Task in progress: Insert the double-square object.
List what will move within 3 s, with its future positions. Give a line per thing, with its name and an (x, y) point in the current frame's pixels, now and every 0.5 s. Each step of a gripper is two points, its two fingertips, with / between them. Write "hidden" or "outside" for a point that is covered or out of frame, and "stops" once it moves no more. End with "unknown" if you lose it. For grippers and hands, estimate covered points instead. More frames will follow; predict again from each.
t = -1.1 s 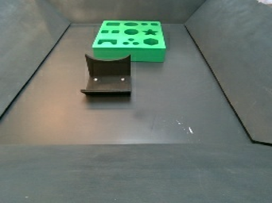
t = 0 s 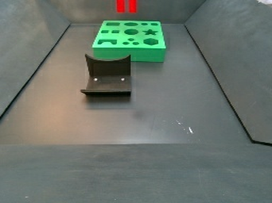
red double-square peg: (127, 4) (120, 7) (112, 11) (107, 16) (108, 16) (112, 18) (114, 22)
robot gripper: outside outside (101, 7)/(123, 8) (95, 11)/(117, 13) (97, 12)/(119, 14) (101, 16)/(122, 17) (103, 22)/(124, 23)

